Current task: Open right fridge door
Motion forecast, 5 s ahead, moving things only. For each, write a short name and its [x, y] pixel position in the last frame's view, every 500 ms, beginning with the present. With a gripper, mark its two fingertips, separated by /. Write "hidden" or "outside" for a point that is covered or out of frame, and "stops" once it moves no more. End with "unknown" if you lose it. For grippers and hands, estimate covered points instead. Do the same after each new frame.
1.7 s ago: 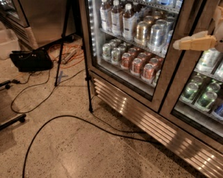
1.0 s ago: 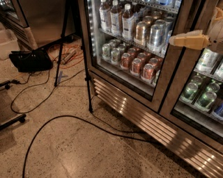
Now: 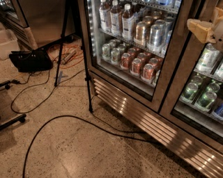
robot gripper with yellow fingers: [189, 23]/[215, 9] [191, 22]/[214, 9] [194, 20]/[212, 11] [197, 19]/[208, 13] [200, 17]/[203, 13] [199, 16]/[203, 12] [200, 17]/[204, 10] [199, 17]/[204, 10] [195, 17]/[199, 13] [193, 24]/[196, 20] [192, 29]/[194, 25]

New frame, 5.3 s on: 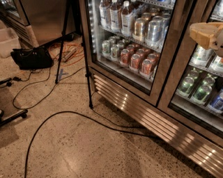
robot gripper with yellow fingers: [191, 31]/[193, 26] [183, 40]/[204, 21] [175, 49]/[215, 15] [173, 49]/[213, 14] [171, 43]/[211, 7] [168, 38]/[210, 1] [168, 37]/[210, 2] [167, 36]/[210, 2] [167, 37]/[209, 2] [167, 36]/[209, 2] [169, 30]/[209, 2]

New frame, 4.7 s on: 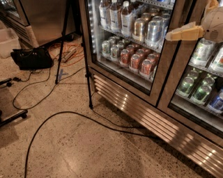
robot gripper with yellow fingers: [167, 37]/[209, 2] [170, 27]/[209, 2] [175, 21]/[209, 1] [182, 16]/[209, 1] [189, 11]/[208, 1] [192, 9]/[205, 1] [193, 8]/[202, 1] [194, 7]/[200, 1] [195, 7]/[200, 1] [197, 7]/[201, 1] [198, 7]/[202, 1]

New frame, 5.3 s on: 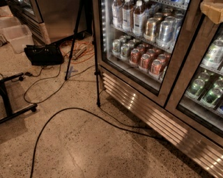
robot gripper with yellow fingers: [201, 6]/[205, 1] [193, 9]/[197, 5] [194, 9]/[198, 5] [189, 12]/[195, 6] [174, 19]/[185, 5] [171, 26]/[186, 5] [169, 32]/[187, 5] [167, 33]/[186, 5] [168, 31]/[190, 3] [170, 29]/[196, 1] [178, 27]/[208, 0]

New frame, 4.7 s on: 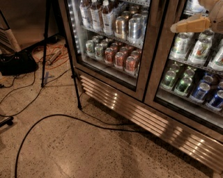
robot gripper with yellow fingers: [172, 29]/[199, 0] [181, 27]/[212, 0] [183, 27]/[215, 0] [180, 28]/[212, 0] [176, 30]/[208, 0] [174, 28]/[206, 0] [176, 21]/[209, 0] [178, 15]/[211, 0] [175, 17]/[207, 0] [158, 30]/[185, 0] [153, 35]/[178, 3]

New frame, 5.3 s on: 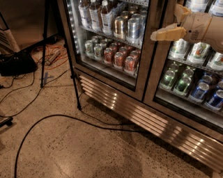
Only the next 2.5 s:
robot gripper with yellow fingers: [152, 37]/[177, 5] [150, 37]/[176, 6] [148, 35]/[176, 7] [149, 31]/[177, 7] [154, 24]/[176, 7] [157, 19]/[176, 7]

